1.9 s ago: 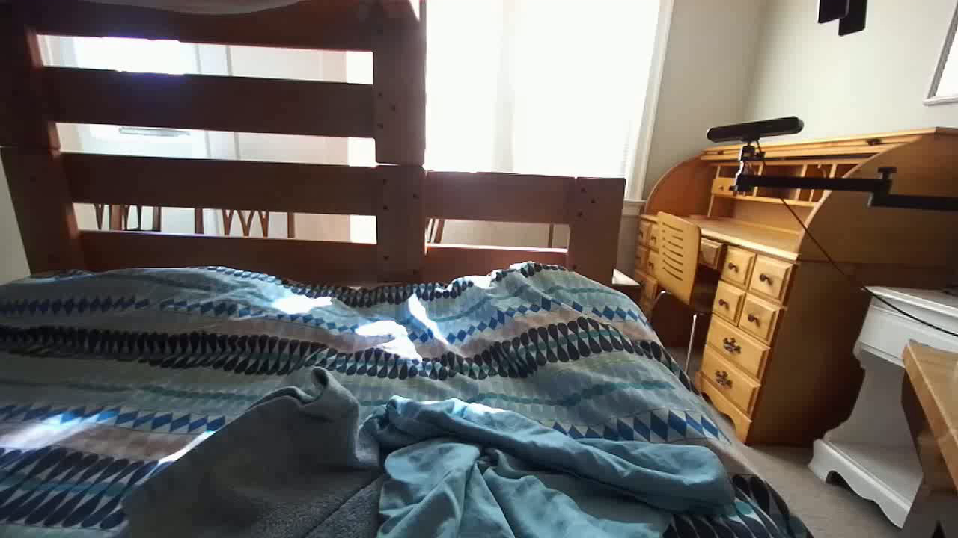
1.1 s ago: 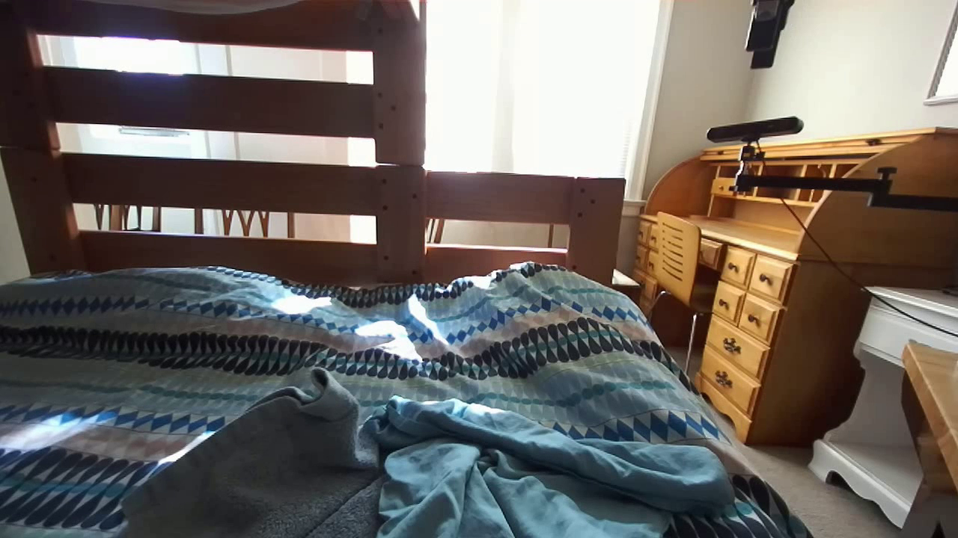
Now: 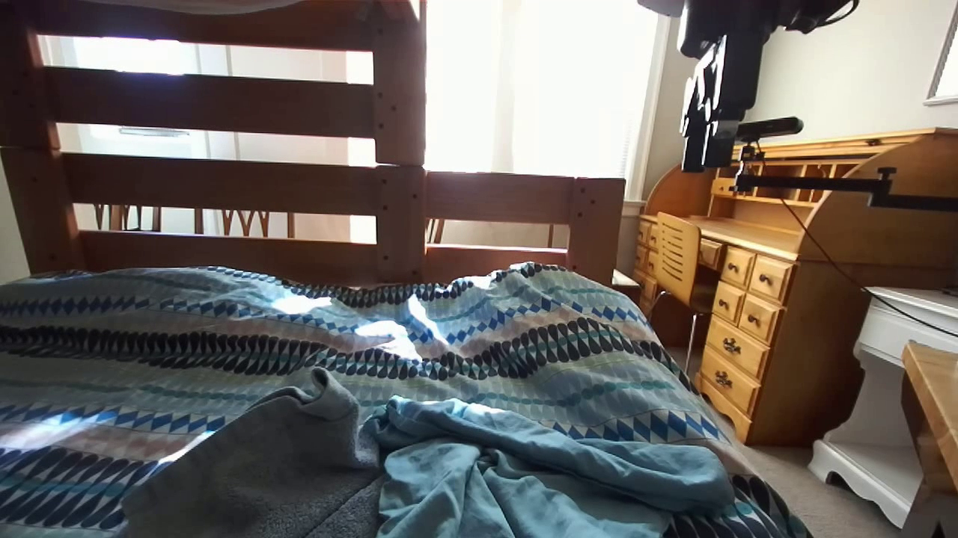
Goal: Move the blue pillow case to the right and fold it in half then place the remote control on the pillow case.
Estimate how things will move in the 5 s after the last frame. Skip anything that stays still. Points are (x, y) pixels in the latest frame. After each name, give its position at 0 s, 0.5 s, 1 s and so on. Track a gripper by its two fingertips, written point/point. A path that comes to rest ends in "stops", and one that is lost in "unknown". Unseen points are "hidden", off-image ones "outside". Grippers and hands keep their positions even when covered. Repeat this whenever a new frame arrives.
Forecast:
gripper: (692, 173)/(712, 169) (641, 235)/(657, 241) (603, 305)/(627, 317) (573, 337)/(598, 353) (570, 343)/(593, 361) (551, 382)/(568, 405) (527, 405)/(543, 434) (522, 415)/(542, 449) (523, 421)/(547, 460) (525, 443)/(539, 468) (520, 456)/(521, 458)

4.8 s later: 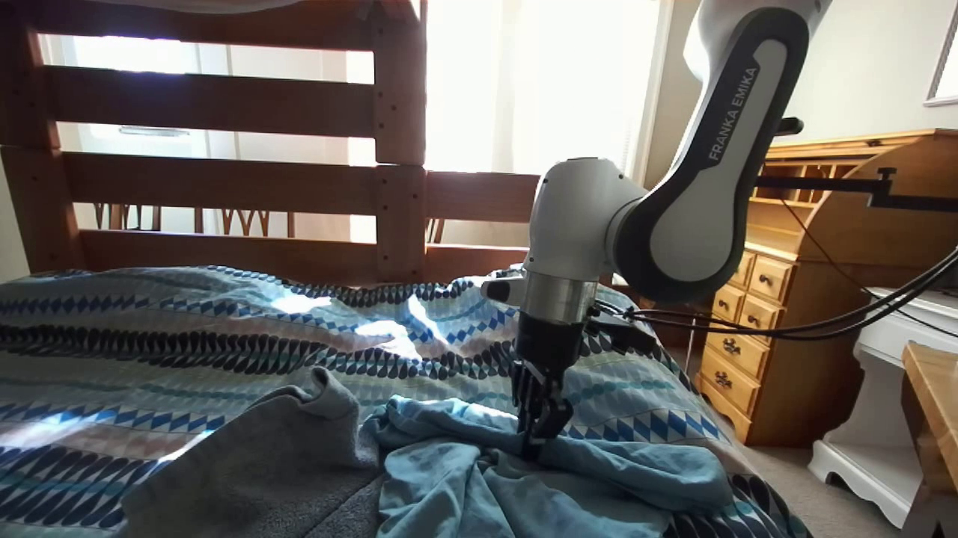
blue pillow case: (527, 478) (521, 473) (499, 442) (475, 409) (463, 386) (460, 378) (458, 372) (461, 356) (476, 319) (474, 335) (473, 341)
gripper: (523, 450)/(529, 461) (507, 436)/(508, 437) (473, 316)/(473, 317) (468, 225)/(468, 226) (465, 171)/(464, 172) (459, 164)/(458, 165) (461, 166)/(460, 166) (476, 161)/(476, 162) (493, 160)/(493, 160) (495, 219)/(495, 220) (464, 239)/(463, 239)

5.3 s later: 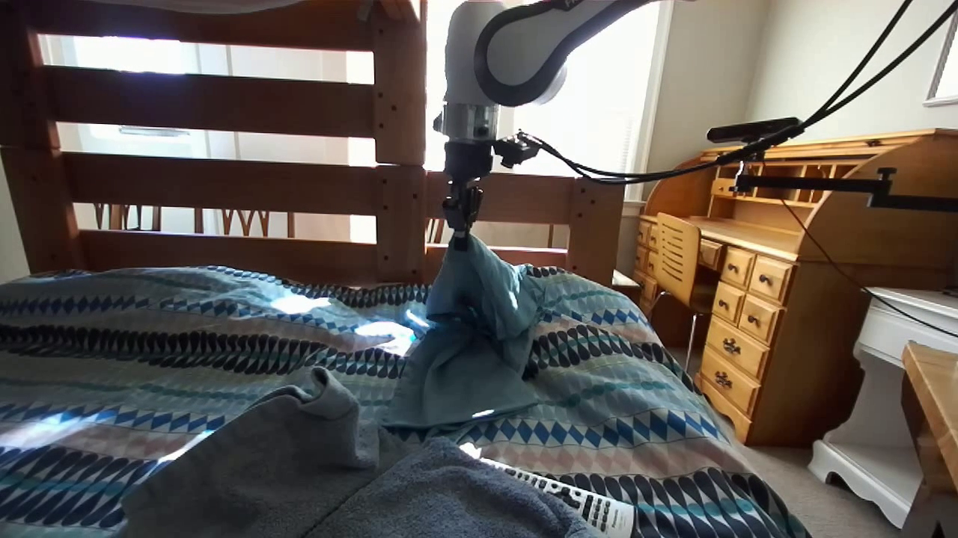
blue pillow case: (472, 342) (472, 348) (472, 356) (473, 364) stops
gripper: (462, 249)/(462, 250) (481, 265)/(480, 265) (469, 306)/(469, 307) (431, 353)/(430, 354) (442, 376)/(441, 379) (434, 303)/(428, 321) (467, 222)/(456, 243) (469, 235)/(458, 255) (497, 273)/(491, 288) (534, 311)/(530, 331) (555, 339)/(552, 366)

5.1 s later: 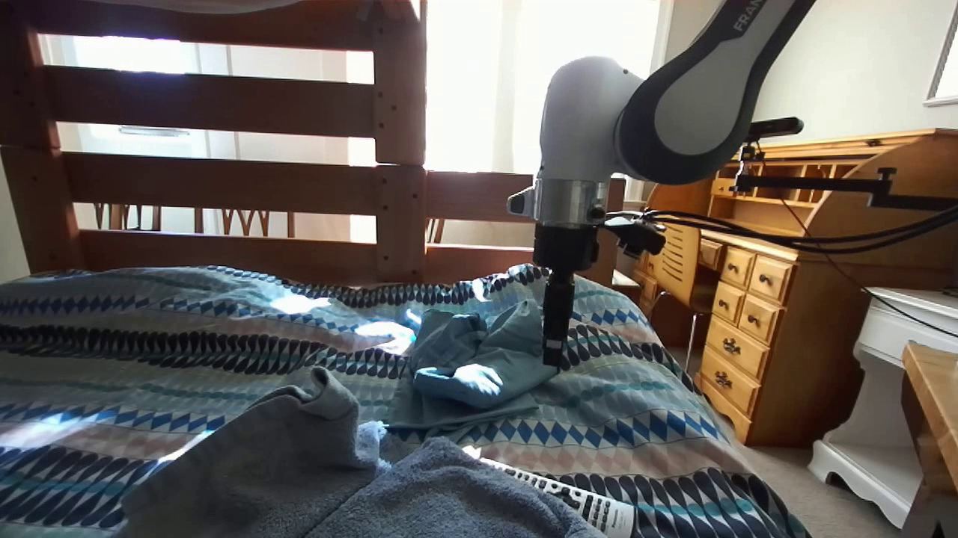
gripper: (554, 339)/(551, 365) (559, 384)/(576, 416) (575, 437)/(597, 479) (574, 456)/(596, 504) (571, 470)/(595, 524) (571, 474)/(596, 531) (576, 488)/outside (571, 504)/outside (569, 503)/outside (543, 462)/(555, 499) (527, 413)/(534, 448)

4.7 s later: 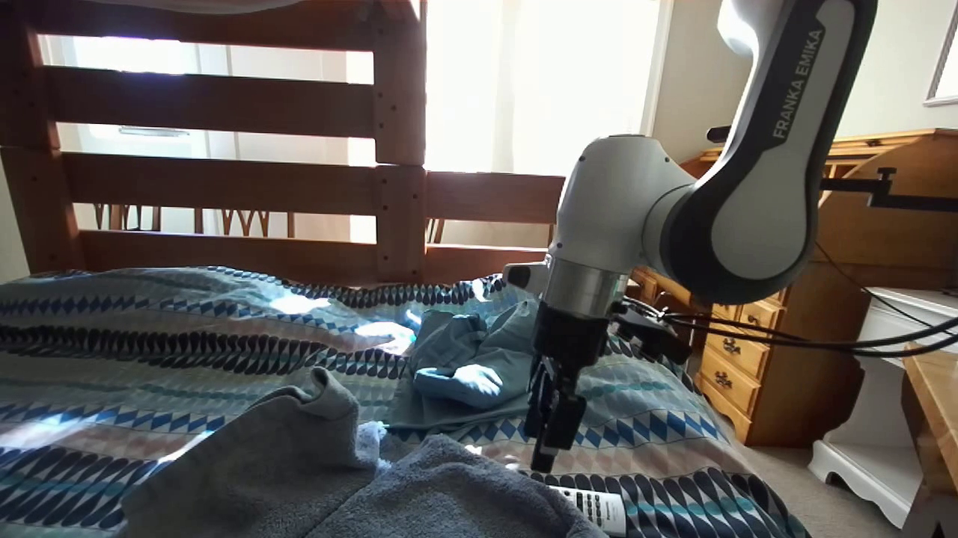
silver remote control: (545, 502) (545, 502) (545, 502) (545, 502) (545, 502) (545, 504) (543, 506) (529, 485) (507, 448) (491, 423) (479, 406)
gripper: (531, 438)/(539, 471) (540, 418)/(553, 462) (578, 457)/(608, 514) (579, 466)/(611, 527) (575, 476)/outside (577, 491)/outside (572, 505)/outside (567, 498)/(584, 537) (542, 445)/(550, 477) (528, 409)/(530, 435) (527, 408)/(529, 433)

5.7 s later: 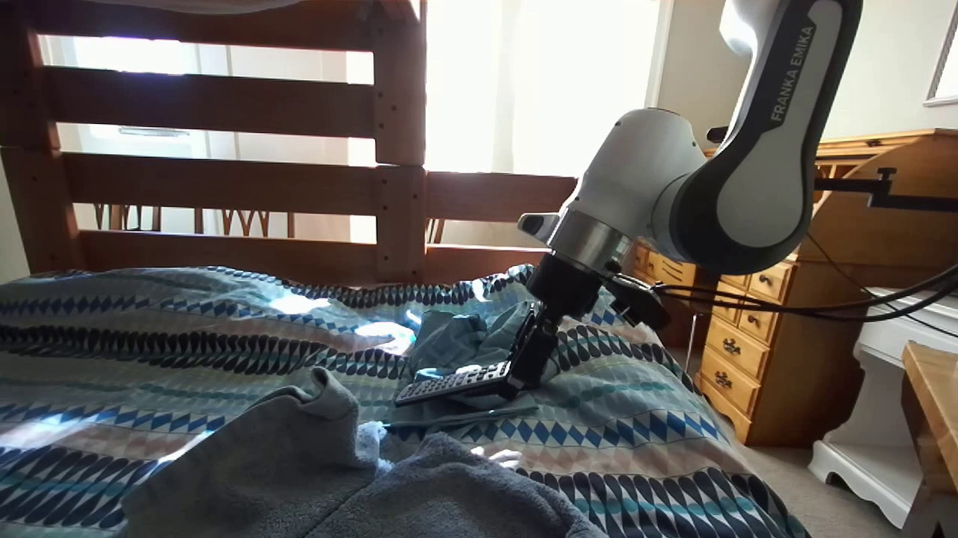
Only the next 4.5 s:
silver remote control: (463, 384) (458, 324) (468, 302) (476, 306) (474, 331) (475, 354) (482, 369) (484, 374) stops
gripper: (504, 385)/(502, 403) (493, 328)/(488, 342) (503, 295)/(495, 307) (510, 307)/(501, 320) (504, 335)/(495, 350) (505, 356)/(497, 373) (515, 365)/(504, 388) (500, 341)/(486, 368) (508, 308)/(489, 333) (533, 276)/(508, 297)

